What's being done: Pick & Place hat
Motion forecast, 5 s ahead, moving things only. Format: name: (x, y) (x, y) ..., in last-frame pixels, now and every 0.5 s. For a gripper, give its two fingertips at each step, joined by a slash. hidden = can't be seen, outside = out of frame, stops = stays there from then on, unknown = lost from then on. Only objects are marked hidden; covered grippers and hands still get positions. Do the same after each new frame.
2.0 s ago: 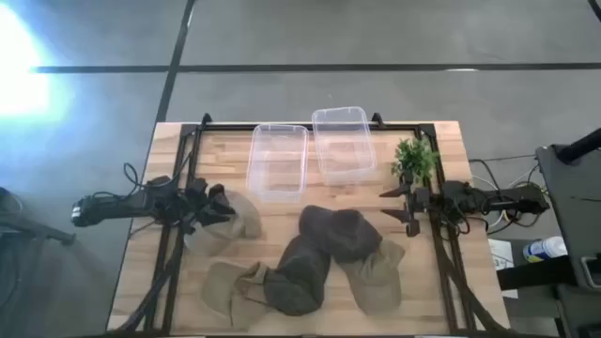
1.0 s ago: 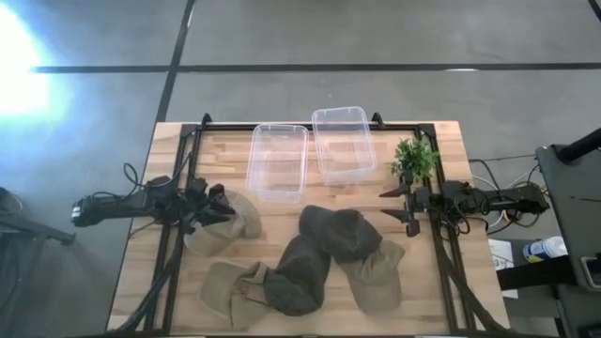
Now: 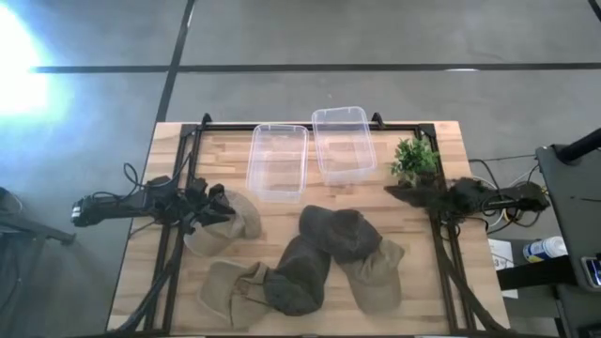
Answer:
tan cap: (372, 276) (372, 276) (372, 276) (373, 277) (368, 271) (365, 268) (362, 264) (360, 260) (330, 228) (347, 131) (342, 156)
black cap: (340, 233) (340, 233) (340, 233) (340, 233) (338, 231) (337, 227) (336, 223) (335, 220) (334, 218) (342, 214) (341, 217)
robot's right gripper: (395, 189)/(387, 186) (387, 264)/(386, 262) (389, 300)/(393, 288) (394, 311)/(396, 298) (380, 307)/(382, 295) (355, 291)/(358, 280) (349, 268)/(352, 260) (349, 267)/(349, 267) (357, 214)/(357, 214) (371, 130)/(372, 130) (337, 151)/(340, 149)

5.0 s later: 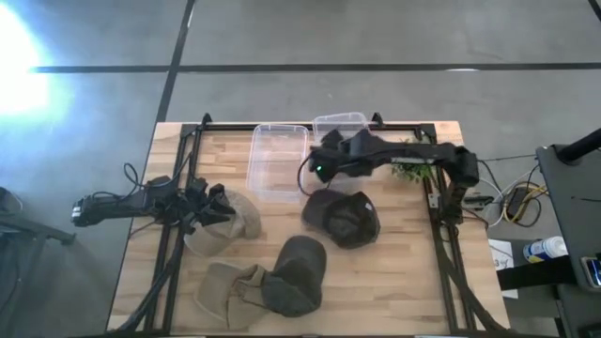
robot's left gripper: (234, 213)/(230, 218) (234, 213)/(230, 218) (234, 209)/(231, 214) (234, 210)/(231, 212) (235, 210)/(231, 212) (235, 210)/(231, 212) (235, 209)/(231, 212) (237, 200)/(236, 202) (261, 222)/(260, 225) (298, 232)/(297, 243) (320, 225)/(318, 235)
robot's right gripper: (337, 151)/(340, 149) (318, 151)/(327, 143) (313, 217)/(321, 207) (335, 254)/(338, 244) (318, 232)/(322, 223) (315, 228)/(318, 220) (315, 233)/(318, 224) (309, 233)/(313, 223) (334, 247)/(338, 238) (346, 267)/(351, 258) (350, 273)/(355, 264)

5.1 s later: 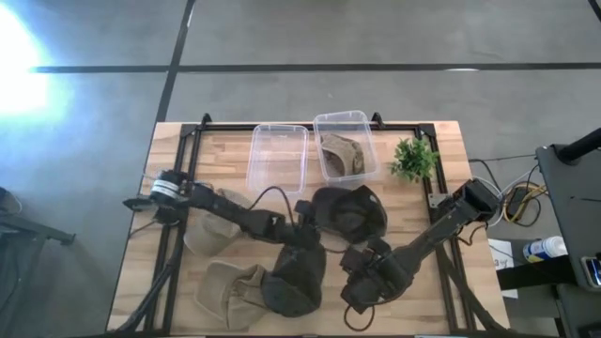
black cap: (349, 213) (349, 213) (348, 223) (299, 158) (285, 154) (280, 164) (283, 168) stops
robot's left gripper: (322, 223)/(320, 233) (329, 224)/(328, 226) (319, 234)/(319, 235) (278, 173)/(278, 173) (269, 159)/(269, 159) (267, 157)/(269, 155) (251, 147)/(255, 145) (260, 205)/(262, 210) (276, 175)/(280, 177) (288, 163)/(294, 166) (289, 168)/(296, 171)
robot's right gripper: (351, 274)/(356, 265) (352, 275)/(357, 265) (357, 271)/(363, 262) (354, 245)/(361, 237) (348, 231)/(356, 224) (348, 231)/(357, 225) (349, 234)/(357, 226) (336, 255)/(342, 248) (320, 214)/(327, 208) (350, 219)/(358, 213) (353, 223)/(361, 217)

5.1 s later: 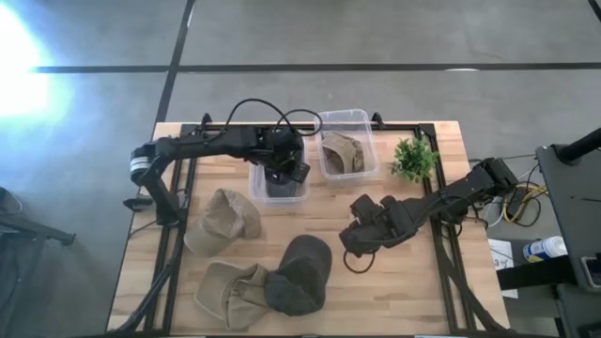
charcoal cap: (299, 276) (299, 276) (299, 276) (299, 276) (296, 270) (292, 262) (291, 260) (293, 266) (294, 272) stops
robot's left gripper: (289, 169)/(296, 172) (293, 169)/(299, 171) (291, 172)/(296, 174) (281, 246)/(281, 252) (294, 275)/(296, 279) (280, 273)/(283, 276) (285, 281)/(287, 285) (287, 270)/(287, 276) (300, 272)/(304, 275) (295, 263)/(299, 267) (303, 268)/(306, 271)
robot's right gripper: (353, 223)/(361, 217) (354, 223)/(361, 217) (355, 225)/(363, 218) (336, 254)/(340, 246) (330, 242)/(334, 235) (321, 249)/(325, 242) (324, 247)/(327, 240) (332, 256)/(334, 249) (321, 240)/(325, 234) (317, 247)/(321, 241) (316, 259)/(315, 252)

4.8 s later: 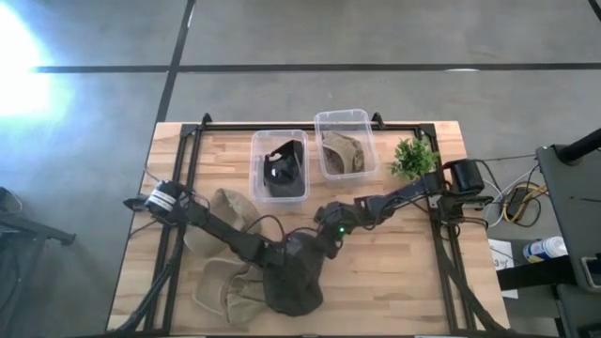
charcoal cap: (294, 274) (299, 268) (300, 259) (290, 213) (278, 158) (274, 152) (275, 157) (278, 161) (280, 162) stops
robot's left gripper: (303, 269)/(306, 272) (308, 262)/(311, 267) (305, 253)/(309, 257) (285, 243)/(287, 248) (251, 222)/(255, 226) (243, 226)/(246, 230) (230, 197)/(234, 202) (233, 181)/(237, 185) (240, 187)/(244, 191) (240, 189)/(244, 193) (234, 216)/(239, 220)
robot's right gripper: (311, 249)/(313, 243) (318, 267)/(317, 261) (318, 257)/(318, 257) (323, 217)/(323, 216) (297, 168)/(297, 168) (283, 152)/(283, 152) (295, 160)/(295, 160) (296, 162)/(296, 162) (290, 158)/(290, 158) (284, 171)/(286, 170) (281, 172)/(286, 166)

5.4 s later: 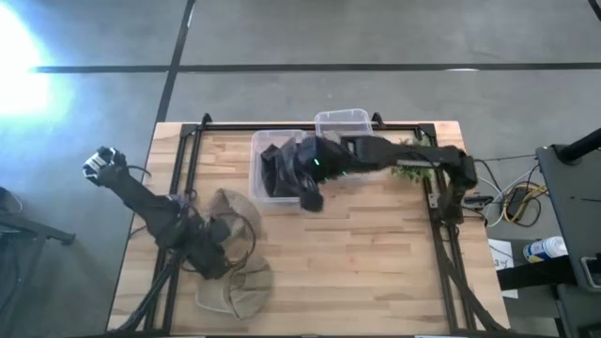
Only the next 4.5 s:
tan cap: (235, 284) (235, 284) (240, 286) (275, 245) (310, 204) (330, 158) (337, 129) (342, 124) (347, 123) (344, 109)
robot's left gripper: (221, 248)/(224, 253) (226, 259)/(227, 264) (226, 270)/(226, 275) (250, 273)/(250, 274) (284, 220)/(284, 220) (296, 155)/(296, 155) (314, 143)/(314, 143) (326, 141)/(326, 141) (330, 151)/(331, 151) (311, 184)/(316, 189)
robot's right gripper: (291, 188)/(292, 173) (310, 212)/(309, 196) (317, 214)/(316, 198) (337, 219)/(337, 205) (369, 224)/(373, 214) (358, 192)/(366, 184) (360, 182)/(368, 175) (361, 173)/(371, 164) (365, 162)/(369, 159) (374, 129)/(374, 129)

